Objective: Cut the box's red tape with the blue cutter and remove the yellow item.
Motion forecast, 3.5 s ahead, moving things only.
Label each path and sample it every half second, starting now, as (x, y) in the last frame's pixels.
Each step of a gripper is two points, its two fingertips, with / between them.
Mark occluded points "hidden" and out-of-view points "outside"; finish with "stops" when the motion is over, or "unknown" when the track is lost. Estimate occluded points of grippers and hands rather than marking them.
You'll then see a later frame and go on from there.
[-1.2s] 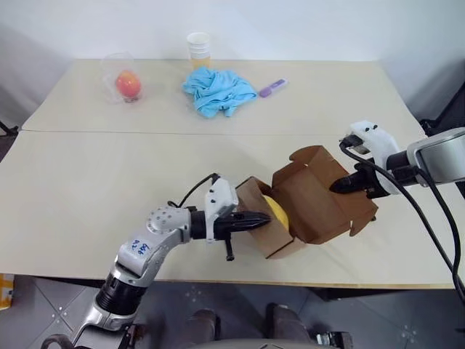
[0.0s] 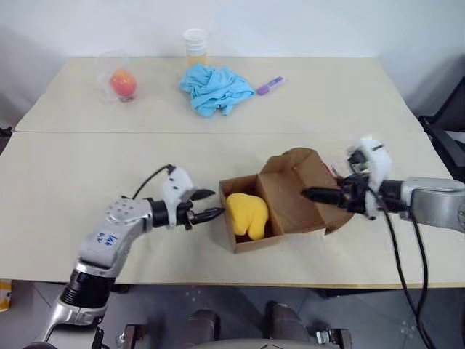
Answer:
brown cardboard box: (285, 201) (285, 201) (281, 200) (280, 198) (278, 194) (269, 192) (264, 192) (263, 192)
yellow plush toy: (247, 214) (247, 214) (244, 214) (243, 214) (259, 185) (177, 166) (112, 181) (113, 194)
left gripper: (216, 192)/(225, 209) (115, 220)/(135, 236) (154, 206)/(168, 230) (236, 186)/(243, 216) (253, 170)/(261, 188) (172, 162)/(179, 167) (98, 178)/(116, 182) (61, 198)/(93, 210)
right gripper: (320, 182)/(300, 193) (357, 176)/(344, 213) (360, 179)/(350, 226) (347, 180)/(334, 230) (341, 178)/(325, 225) (307, 173)/(295, 218) (275, 175)/(267, 218) (280, 174)/(273, 216)

